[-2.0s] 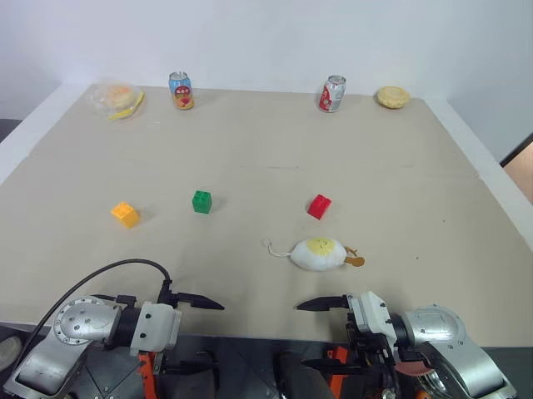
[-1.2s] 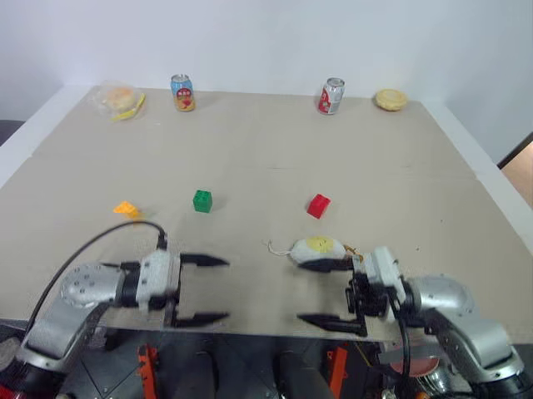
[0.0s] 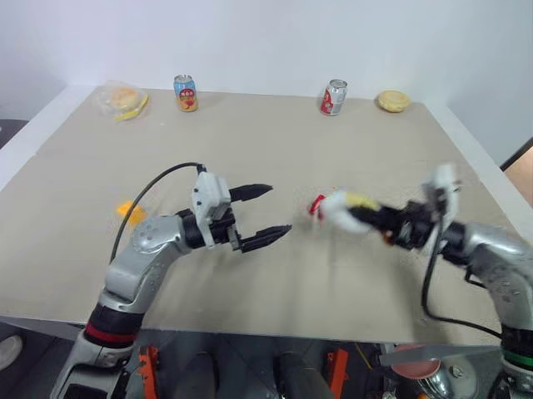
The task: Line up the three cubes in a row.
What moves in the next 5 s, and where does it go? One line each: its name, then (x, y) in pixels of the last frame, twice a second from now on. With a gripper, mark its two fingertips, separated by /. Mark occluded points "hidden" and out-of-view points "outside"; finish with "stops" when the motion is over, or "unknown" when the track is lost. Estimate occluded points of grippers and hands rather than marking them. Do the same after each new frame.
white and yellow egg plush toy: (351, 212) (466, 213) (456, 219) hidden (456, 219) stops
red cube: (319, 206) (319, 206) (319, 206) (319, 206) (319, 206) (320, 203) (312, 227) (302, 262) (301, 268) stops
left gripper: (273, 187)/(292, 226) (337, 162)/(365, 197) (321, 178)/(346, 212) (256, 183)/(281, 209) (251, 181)/(279, 205) (256, 184)/(284, 209) (249, 209)/(268, 243) (241, 241)/(247, 284) (227, 234)/(236, 267) (209, 213)/(225, 227) (197, 197)/(219, 197)
right gripper: (351, 207)/(347, 210) (455, 204)/(449, 212) (471, 198)/(442, 189) (349, 170)/(329, 193) (326, 199)/(310, 219) (321, 198)/(309, 209) (313, 220)/(304, 237) (303, 251)/(297, 274) (296, 237)/(290, 263) (287, 202)/(280, 233) (280, 174)/(272, 209)

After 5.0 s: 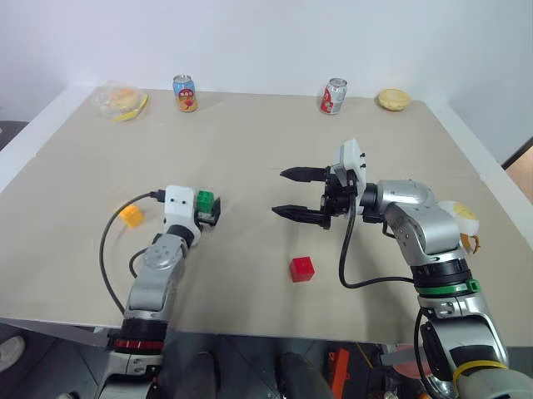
green cube: (205, 202) (214, 204) (233, 224) (242, 247) (252, 270) stops
yellow cube: (127, 214) (127, 214) (127, 214) (127, 214) (127, 214) (127, 214) (127, 214) (127, 214) (124, 214) (127, 216) (194, 248)
left gripper: (197, 197)/(219, 197) (206, 200)/(226, 202) (228, 219)/(245, 229) (242, 239)/(253, 255) (257, 260)/(261, 282) (260, 253)/(263, 292) (224, 195)/(245, 226) (127, 187)/(155, 209) (123, 199)/(151, 218) (132, 207)/(150, 218) (208, 240)/(214, 256)
right gripper: (280, 174)/(272, 209) (285, 179)/(277, 214) (300, 202)/(297, 242) (304, 213)/(302, 254) (309, 224)/(308, 267) (310, 223)/(309, 267) (301, 192)/(298, 238) (272, 175)/(268, 219) (272, 179)/(267, 222) (273, 178)/(268, 222) (293, 202)/(291, 246)

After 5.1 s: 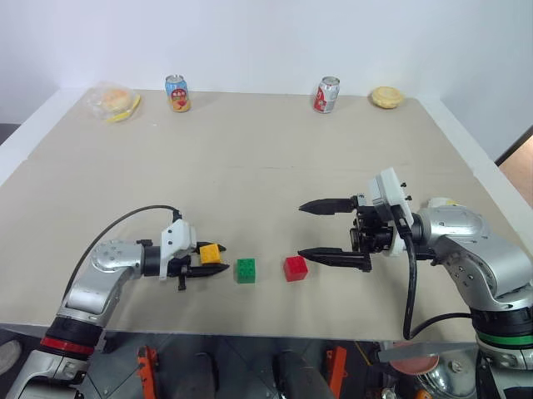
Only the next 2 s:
yellow cube: (210, 256) (202, 265) (185, 266) (195, 271) (194, 273)
left gripper: (226, 249)/(230, 266) (220, 260)/(221, 278) (203, 262)/(202, 280) (213, 268)/(211, 286) (215, 259)/(208, 299)

